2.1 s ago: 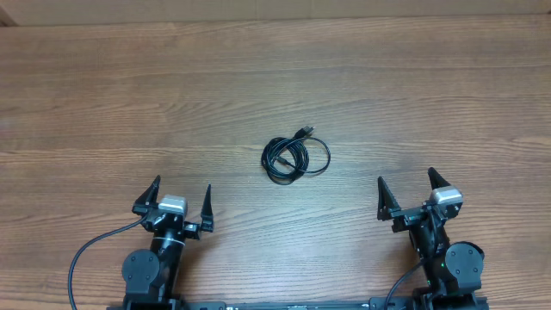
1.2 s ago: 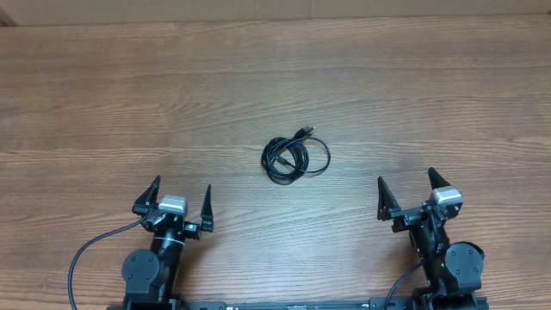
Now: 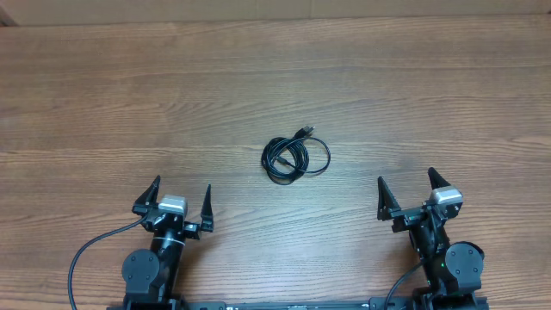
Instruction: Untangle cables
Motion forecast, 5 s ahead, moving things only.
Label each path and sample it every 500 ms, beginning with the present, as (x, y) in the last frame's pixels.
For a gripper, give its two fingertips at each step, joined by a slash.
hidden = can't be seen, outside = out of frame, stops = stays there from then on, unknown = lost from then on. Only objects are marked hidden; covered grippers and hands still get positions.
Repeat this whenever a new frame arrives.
robot's left gripper: (162, 178)/(208, 186) (162, 178)/(208, 186) (162, 178)/(208, 186) (162, 177)/(208, 186) (162, 179)/(208, 186) (166, 188)/(210, 192) (167, 173)/(211, 175) (181, 168)/(221, 166) (217, 145)/(253, 139) (260, 168)/(292, 164) (258, 174)/(282, 166)
robot's right gripper: (382, 178)/(427, 169) (382, 178)/(427, 169) (382, 178)/(427, 169) (382, 178)/(428, 169) (383, 178)/(428, 170) (390, 181)/(433, 179) (387, 175)/(431, 176) (376, 163)/(419, 164) (369, 158)/(409, 157) stops

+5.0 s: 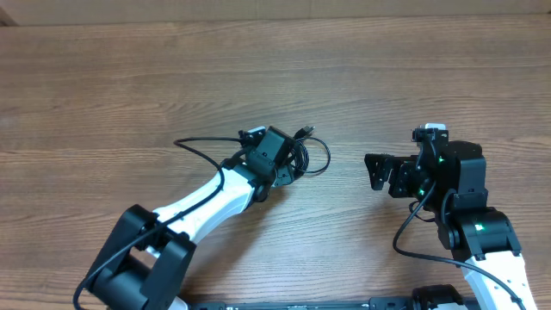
long black coiled cable: (288, 158) (297, 162) (311, 154) (327, 152) (334, 147) (322, 134) (304, 140) (290, 132) (279, 121) (310, 115) (313, 127)
shorter black USB cable: (296, 157) (305, 165) (316, 158) (329, 153) (337, 144) (328, 135) (311, 141) (295, 133) (283, 121) (315, 110) (322, 121)
robot's left gripper: (258, 174)/(282, 166) (278, 155)/(278, 155) (310, 150)/(310, 150) (334, 137)/(334, 137) (335, 137)/(335, 137) (281, 120)/(282, 120) (269, 128)/(296, 127) (292, 137)/(292, 137) (276, 102)/(277, 102) (311, 107)/(311, 107) (316, 122)/(316, 122)
robot's right gripper: (368, 158)/(408, 157) (367, 152)/(407, 153) (345, 141)/(376, 139) (341, 147)/(363, 147) (358, 140)/(358, 140) (351, 138)/(351, 138) (330, 140)/(330, 140) (336, 135)/(336, 135) (349, 128)/(368, 134) (324, 131)/(337, 126) (342, 125)/(342, 125)

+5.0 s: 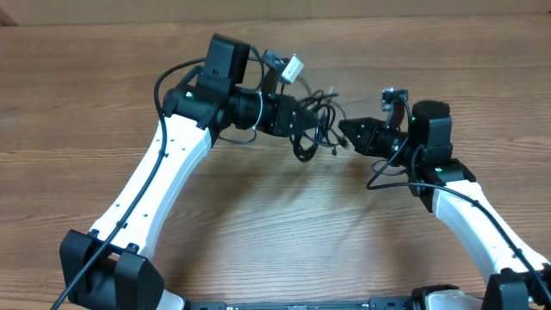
long black coiled cable: (313, 127) (288, 130) (290, 132) (316, 133) (313, 132) (304, 134) (291, 133) (278, 144) stops
shorter black USB cable: (322, 121) (292, 127) (293, 130) (323, 129) (323, 128) (316, 130) (307, 136) (297, 139) (302, 143) stops
robot's left gripper: (316, 122)/(316, 122) (267, 120)/(267, 120) (300, 126)/(300, 126) (319, 125)/(319, 125) (277, 129)/(305, 130) (282, 131)/(283, 131) (253, 120)/(278, 122) (249, 75)/(261, 75) (250, 106)/(271, 106) (289, 121)/(309, 121) (255, 150)/(273, 145)
robot's right gripper: (342, 125)/(342, 125) (378, 161)/(378, 161) (332, 127)/(346, 127) (321, 130)/(322, 130) (323, 128)/(323, 128) (320, 129)/(320, 129) (312, 143)/(312, 141) (312, 151)/(312, 149) (340, 147)/(355, 150) (343, 148)/(363, 151) (328, 140)/(351, 135)

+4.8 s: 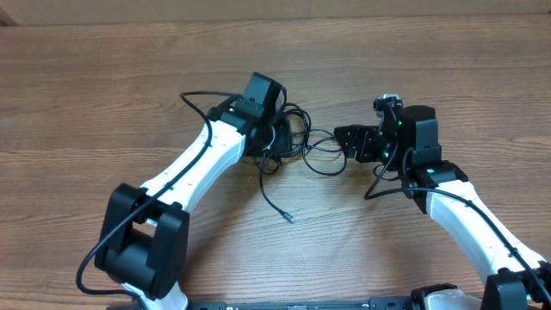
long black coiled cable: (277, 145) (276, 145) (275, 145) (290, 145) (300, 145) (264, 145) (274, 152) (275, 151) (274, 153) (264, 155) (225, 160)
shorter black USB cable: (302, 143) (302, 143) (302, 143) (316, 140) (320, 142) (293, 136) (303, 137) (304, 138) (302, 141) (296, 147) (322, 144)
robot's left gripper: (271, 146)/(289, 143) (228, 155)/(245, 147) (226, 152)/(237, 147) (225, 155)/(225, 155) (223, 136)/(223, 136) (259, 135)/(261, 134) (287, 131)/(295, 128) (279, 138)/(298, 131) (280, 142)/(295, 136) (270, 146)/(270, 146) (189, 127)/(189, 127)
robot's right gripper: (337, 131)/(360, 129) (320, 121)/(345, 115) (299, 127)/(316, 121) (325, 134)/(325, 134) (345, 110)/(345, 110) (288, 103)/(288, 103) (287, 101)/(287, 101) (287, 102)/(287, 102) (287, 101)/(287, 101) (296, 113)/(296, 113) (406, 134)/(406, 134)

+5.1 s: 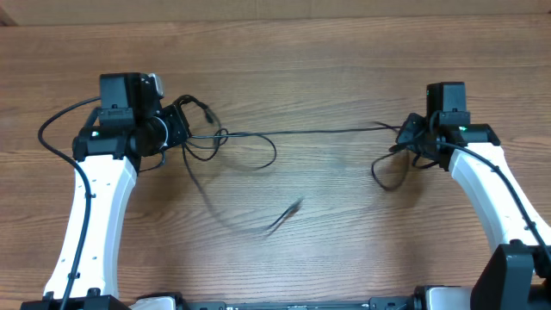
long black coiled cable: (216, 161) (222, 165) (230, 167) (249, 164) (272, 160) (294, 156) stops
shorter black USB cable: (329, 143) (371, 141) (363, 131) (390, 122) (425, 114) (461, 106) (470, 131) (472, 141) (474, 152) stops
robot's left gripper: (183, 125)/(183, 125) (169, 122)/(182, 115) (195, 134)/(207, 129) (215, 145)/(227, 141) (218, 149)/(229, 144) (239, 146)/(253, 143) (242, 147)/(257, 144) stops
robot's right gripper: (413, 137)/(413, 137) (439, 136)/(439, 136) (425, 125)/(425, 125) (543, 36)/(543, 36) (507, 11)/(507, 11) outside outside (467, 78)/(485, 92) (419, 106)/(447, 130) (371, 124)/(398, 153) (376, 142)/(391, 170)

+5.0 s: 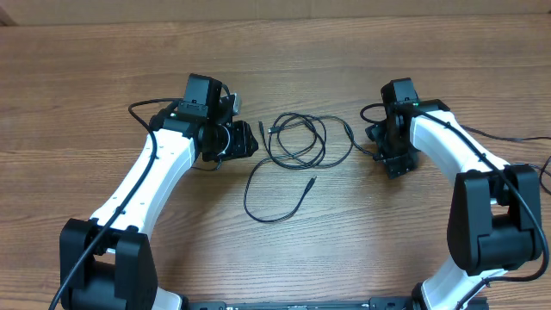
shorter black USB cable: (474, 152) (474, 152) (474, 154) (475, 156) (478, 155) (478, 155) (478, 155) (478, 155) (478, 156) (479, 157) (499, 152)
robot's right gripper: (376, 142)/(391, 170) (379, 154)/(392, 178) (386, 172)/(389, 177) (397, 177)/(397, 177) (494, 97)/(497, 100) (428, 124)/(450, 141) (356, 143)/(386, 152) (353, 170)/(381, 156) (359, 166)/(376, 156) (371, 165)/(371, 165) (449, 105)/(449, 105)

